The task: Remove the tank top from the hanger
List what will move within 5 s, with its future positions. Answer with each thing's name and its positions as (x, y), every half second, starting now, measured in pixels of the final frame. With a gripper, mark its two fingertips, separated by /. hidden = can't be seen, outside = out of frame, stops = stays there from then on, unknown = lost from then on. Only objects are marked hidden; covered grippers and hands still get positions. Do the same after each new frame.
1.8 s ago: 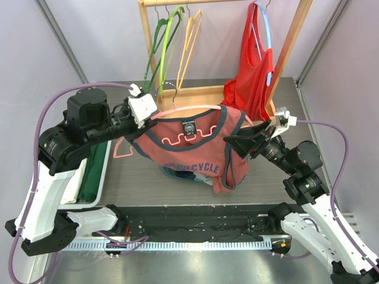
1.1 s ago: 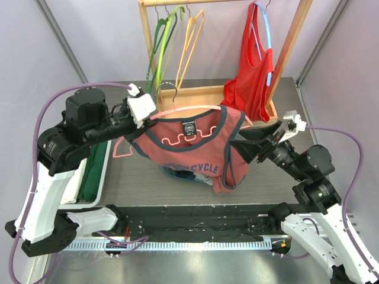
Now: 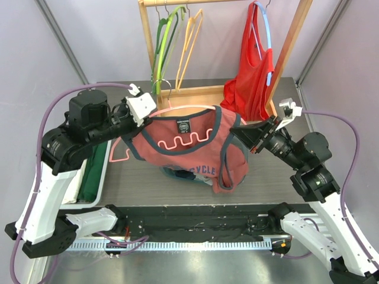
pink plastic hanger: (176, 126) (179, 128) (177, 128) (174, 123) (176, 118) (187, 96) (201, 80) (212, 72) (214, 79) (209, 81) (204, 92)
rust-red tank top with navy trim: (193, 146) (194, 147) (193, 146) (195, 144) (197, 146) (200, 140) (203, 134) (205, 131) (203, 135) (197, 137) (193, 139)
robot's left gripper: (152, 117)/(153, 121) (153, 117)/(155, 120) (151, 117)/(153, 120) (144, 113)/(146, 116) (145, 111)/(147, 114) (152, 92)/(154, 95) (174, 74)/(176, 77) (172, 62)/(175, 65) (179, 66)/(181, 69) (174, 71)/(176, 74) (170, 80)/(172, 83)
robot's right gripper: (231, 128)/(231, 128) (234, 125)/(235, 123) (239, 113)/(239, 113) (255, 111)/(255, 111) (261, 124)/(261, 124) (259, 134)/(259, 134) (259, 130)/(259, 130) (235, 146)/(250, 136) (226, 153)/(227, 153) (205, 164)/(205, 164) (206, 157)/(207, 157)

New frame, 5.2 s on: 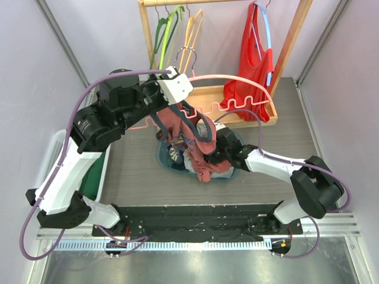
pink plastic hanger: (203, 96) (199, 102) (199, 105) (200, 100) (198, 119) (194, 129) (190, 130) (184, 137) (187, 138) (197, 135) (210, 130)
rust-red tank top with navy trim: (192, 139) (194, 144) (198, 147) (200, 146) (202, 153) (203, 155) (203, 154) (203, 154) (203, 154) (203, 151) (204, 146)
robot's left gripper: (169, 84)/(171, 87) (166, 92)/(168, 95) (167, 92)/(169, 95) (167, 86)/(169, 89) (177, 105)/(178, 109) (167, 112)/(168, 115) (170, 108)/(170, 111) (169, 114)/(169, 117) (174, 113)/(174, 116) (177, 95)/(184, 119) (157, 86)/(176, 117)
robot's right gripper: (205, 158)/(206, 158) (212, 158)/(229, 150) (225, 152)/(244, 139) (247, 126)/(273, 117) (228, 112)/(251, 93) (219, 140)/(231, 112) (211, 148)/(220, 122) (213, 152)/(219, 131) (216, 149)/(217, 144) (226, 148)/(228, 145) (237, 147)/(239, 144)

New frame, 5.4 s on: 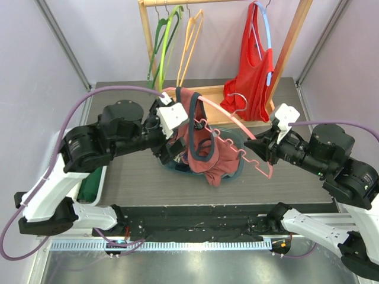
pink plastic hanger: (220, 126) (222, 126) (224, 125) (225, 126) (229, 129) (263, 124) (267, 117) (249, 109) (240, 103) (237, 101) (234, 99)
rust-red tank top with navy trim: (204, 142) (204, 144) (203, 146) (203, 146) (200, 139) (200, 140) (199, 145) (199, 153) (199, 157) stops
robot's left gripper: (174, 123)/(186, 147) (181, 100)/(196, 114) (188, 104)/(200, 112) (193, 106)/(196, 108) (187, 91)/(188, 91) (182, 80)/(182, 80) (187, 115)/(188, 115) (184, 127)/(184, 127) (176, 150)/(176, 150) (172, 157)/(174, 158) (166, 155)/(179, 170)
robot's right gripper: (245, 141)/(247, 138) (248, 138)/(251, 135) (247, 137)/(250, 135) (248, 138)/(251, 135) (251, 141)/(253, 138) (279, 153)/(282, 150) (278, 133)/(281, 131) (253, 123)/(256, 121) (253, 117)/(257, 115) (250, 116)/(253, 114) (246, 112)/(250, 110)

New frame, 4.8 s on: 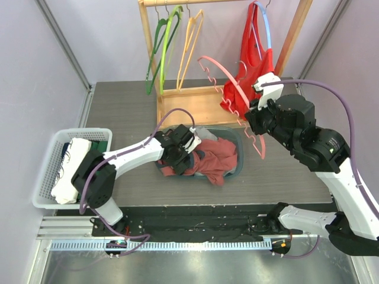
pink plastic hanger: (236, 101) (231, 95) (229, 91) (243, 91) (249, 91) (248, 92) (248, 93) (248, 95) (248, 97) (246, 91) (238, 78)
robot's left gripper: (166, 156)/(179, 171) (171, 134)/(186, 150) (168, 122)/(185, 139) (180, 90)/(199, 107) (168, 139)/(179, 151) (162, 139)/(172, 157) (165, 127)/(175, 150) (189, 133)/(203, 149) (189, 148)/(202, 156) (187, 148)/(201, 158) (178, 132)/(195, 145)
robot's right gripper: (247, 114)/(251, 112) (239, 104)/(242, 102) (240, 102)/(243, 101) (259, 104)/(263, 103) (260, 106)/(264, 105) (260, 106)/(264, 105) (258, 107)/(261, 106) (257, 108)/(261, 107) (257, 110)/(261, 108) (258, 109)/(261, 107) (246, 88)/(249, 87)

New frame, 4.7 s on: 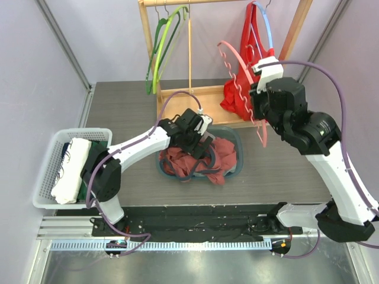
pink plastic hanger: (245, 88) (234, 73) (232, 61) (229, 49) (227, 38) (240, 87) (227, 137) (209, 151) (207, 150) (205, 149) (201, 150)
robot's left gripper: (184, 144)/(199, 156) (175, 136)/(191, 152) (165, 139)/(178, 159) (157, 135)/(171, 156) (154, 132)/(169, 153) (162, 113)/(174, 139) (173, 114)/(176, 147) (183, 118)/(181, 152) (191, 131)/(188, 152) (192, 141)/(191, 144) (185, 138)/(185, 141)
robot's right gripper: (254, 100)/(258, 99) (243, 84)/(246, 83) (240, 66)/(243, 65) (231, 50)/(234, 49) (229, 50)/(233, 50) (254, 103)/(257, 102) (249, 151)/(251, 149) (239, 160)/(240, 157) (240, 157)/(241, 153) (240, 155)/(241, 150) (245, 163)/(248, 151)

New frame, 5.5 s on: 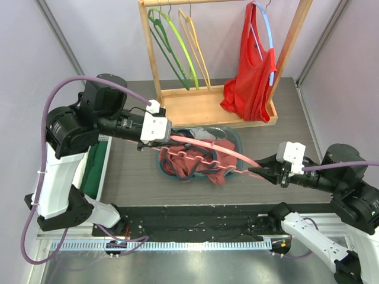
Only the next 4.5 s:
pink plastic hanger: (198, 151) (214, 153) (253, 114) (274, 88) (245, 57) (225, 46) (209, 42) (206, 44) (208, 43) (209, 44)
robot's left gripper: (181, 139)/(180, 142) (173, 106)/(180, 138) (140, 81)/(161, 107) (119, 81)/(144, 105) (123, 88)/(146, 111) (123, 91)/(146, 114) (122, 91)/(145, 114) (124, 93)/(146, 115) (129, 98)/(151, 119) (127, 101)/(148, 122)
robot's right gripper: (248, 166)/(250, 162) (252, 159)/(254, 156) (290, 129)/(293, 126) (299, 107)/(304, 105) (261, 64)/(266, 63) (234, 49)/(238, 47) (220, 50)/(224, 49) (218, 57)/(222, 55) (240, 52)/(266, 46) (268, 46)/(295, 46)

